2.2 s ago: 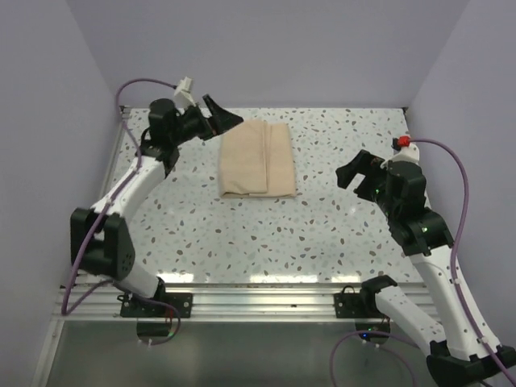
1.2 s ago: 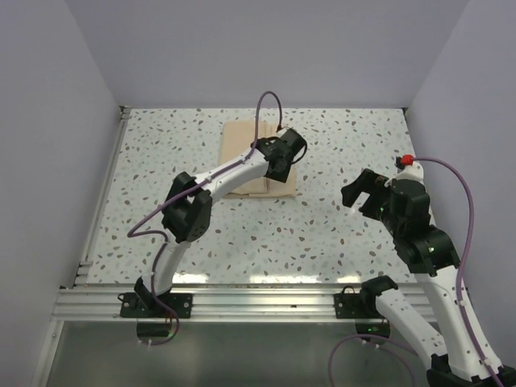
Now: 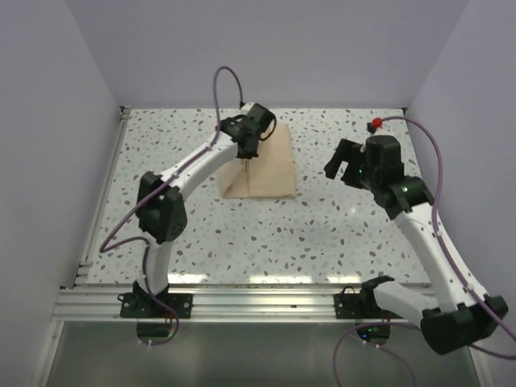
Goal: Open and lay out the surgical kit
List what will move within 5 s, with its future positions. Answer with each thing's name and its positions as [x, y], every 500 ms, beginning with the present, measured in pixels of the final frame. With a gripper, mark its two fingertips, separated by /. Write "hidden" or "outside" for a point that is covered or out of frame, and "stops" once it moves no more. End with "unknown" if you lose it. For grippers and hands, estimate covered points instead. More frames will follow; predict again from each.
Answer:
beige wrap cloth: [257, 160] [238, 160] [231, 163] [231, 163] [231, 163] [254, 164] [263, 166] stops
robot's left gripper: [241, 154]/[241, 154] [161, 192]/[188, 186] [163, 195]/[190, 190] [164, 196]/[191, 191] [164, 197]/[191, 192] [165, 190]/[192, 185] [164, 191]/[190, 187] [161, 198]/[188, 193] [159, 207]/[186, 202] [160, 215]/[186, 210] [160, 218]/[187, 214]
robot's right gripper: [326, 168]/[351, 175] [252, 166]/[277, 164] [242, 187]/[260, 183] [251, 194]/[259, 193] [259, 186]/[259, 186] [339, 170]/[339, 170] [347, 174]/[374, 178] [339, 129]/[360, 136] [335, 134]/[345, 137] [338, 132]/[353, 137] [341, 135]/[348, 137]

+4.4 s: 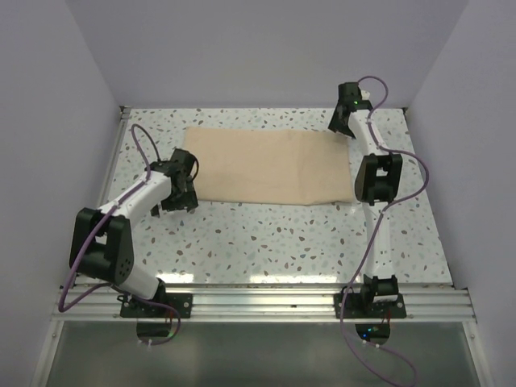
beige wrap cloth: [265, 166] [265, 166] [265, 166] [265, 166] [266, 166] [265, 167] [264, 168] [261, 196] [262, 217] stops
robot's left gripper: [159, 215]/[186, 210] [160, 218]/[186, 214] [162, 219]/[188, 214] [162, 219]/[188, 214] [161, 218]/[188, 213] [161, 199]/[189, 194] [166, 141]/[195, 133] [172, 148]/[200, 139] [171, 149]/[199, 141] [160, 149]/[186, 142] [171, 152]/[193, 145]
robot's right gripper: [337, 132]/[353, 137] [340, 135]/[348, 138] [344, 136]/[345, 136] [345, 135]/[345, 135] [340, 123]/[340, 123] [316, 144]/[316, 144] [308, 192]/[308, 192] [347, 250]/[347, 250] [333, 248]/[363, 252] [326, 165]/[353, 174] [335, 137]/[357, 145]

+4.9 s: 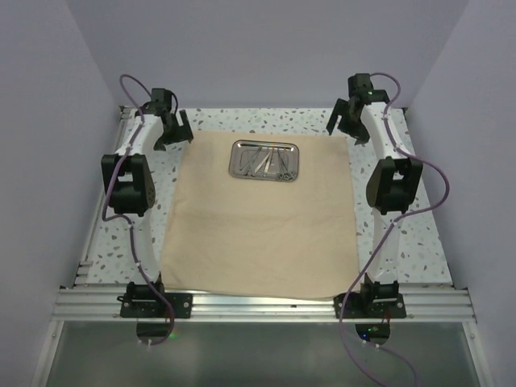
beige wrap cloth: [262, 217] [262, 217] [263, 214] [261, 204] [255, 200] stops
steel instrument tray: [264, 160] [264, 160] [264, 159] [259, 151] [253, 148] stops
flat steel scalpel handle: [252, 161] [252, 161] [252, 160] [247, 152] [241, 149] stops
flat steel scalpel handle: [251, 161] [251, 161] [251, 160] [246, 152] [239, 149] [238, 148] hidden hidden [238, 148] stops
slim pointed steel scalpel: [249, 161] [249, 161] [249, 160] [245, 152] [239, 149] [238, 149] hidden hidden [238, 149] stops
robot's left gripper: [167, 149]/[189, 142] [174, 158]/[195, 151] [188, 155]/[197, 153] [193, 149]/[193, 149] [174, 144]/[181, 142] [160, 140]/[176, 134] [230, 170]/[231, 170] [242, 185]/[242, 185] [237, 203]/[237, 203] [219, 213]/[236, 214] [234, 145]/[252, 144]
robot's right gripper: [332, 135]/[356, 143] [334, 152]/[353, 159] [339, 153]/[344, 156] [330, 140]/[330, 140] [328, 136]/[329, 137] [335, 136]/[350, 146] [333, 158]/[333, 158] [333, 173]/[333, 173] [335, 186]/[335, 186] [334, 185]/[334, 185] [318, 159]/[337, 168]

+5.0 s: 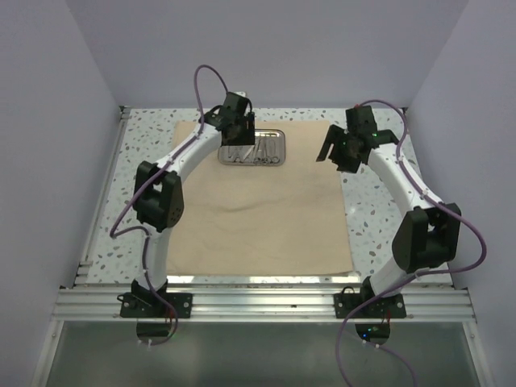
flat steel scalpel handle: [239, 148] [239, 148] [238, 148] [236, 148] [231, 144] [217, 163] [205, 216] [208, 232] stops
robot's left gripper: [234, 143]/[251, 143] [233, 149]/[248, 149] [237, 148]/[243, 148] [238, 147]/[239, 147] [233, 144]/[233, 144] [219, 159]/[219, 159] [205, 219]/[205, 219] [198, 224]/[211, 223] [221, 147]/[233, 147] [233, 148]/[243, 148] [236, 148]/[237, 148]
robot's right gripper: [318, 160]/[337, 168] [325, 172]/[342, 178] [327, 176]/[340, 181] [328, 177]/[339, 181] [328, 177]/[338, 180] [328, 178]/[336, 181] [328, 194]/[334, 197] [328, 195]/[335, 198] [331, 196]/[338, 199] [335, 184]/[342, 187] [335, 188]/[341, 190]

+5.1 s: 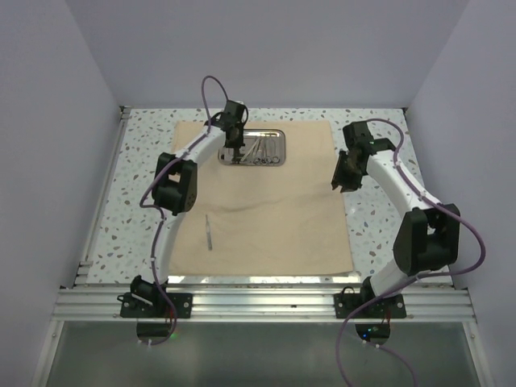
flat steel scalpel handle: [235, 148] [233, 146] [227, 158] [214, 205] [211, 227] [212, 231] stops
robot's left gripper: [237, 148]/[237, 148] [234, 147]/[234, 147] [228, 151]/[228, 151] [217, 208]/[217, 208] [202, 231]/[217, 230] [219, 158]/[235, 158] [232, 143]/[245, 143] [235, 146]/[248, 147] [237, 146]/[241, 146] [238, 146]/[238, 146] [236, 137]/[236, 137]
robot's right gripper: [334, 188]/[341, 190] [332, 186]/[338, 187] [333, 183]/[338, 184] [331, 195]/[336, 197] [333, 202]/[337, 203] [336, 203]/[340, 205] [342, 197]/[347, 199] [346, 199]/[351, 201] [345, 200]/[350, 202] [344, 200]/[349, 202] [340, 200]/[345, 201]

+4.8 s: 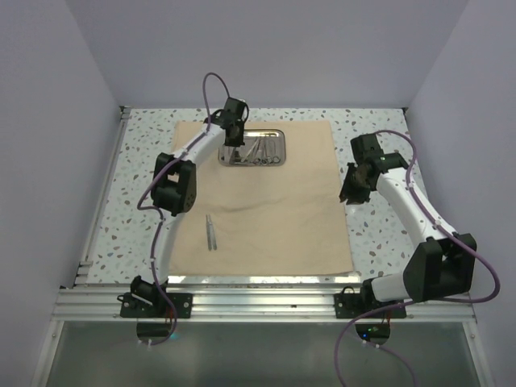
slim pointed steel scalpel: [233, 149] [232, 149] [231, 149] [231, 149] [231, 149] [227, 151] [221, 201] [221, 221] stops
robot's left gripper: [236, 145]/[236, 145] [227, 138]/[234, 138] [222, 160]/[232, 161] [227, 158]/[235, 158] [231, 157]/[231, 157] [228, 158]/[228, 158] [225, 208]/[225, 208] [215, 231]/[226, 230] [210, 173]/[234, 170] [199, 191]/[221, 190] [198, 195]/[220, 194]
robot's right gripper: [342, 200]/[347, 202] [339, 200]/[344, 201] [340, 202]/[345, 203] [340, 203]/[344, 204] [339, 201]/[343, 203] [338, 200]/[342, 201] [334, 208]/[338, 209] [332, 212]/[339, 215] [293, 141]/[311, 148] [270, 128]/[283, 133] [260, 148]/[271, 149]

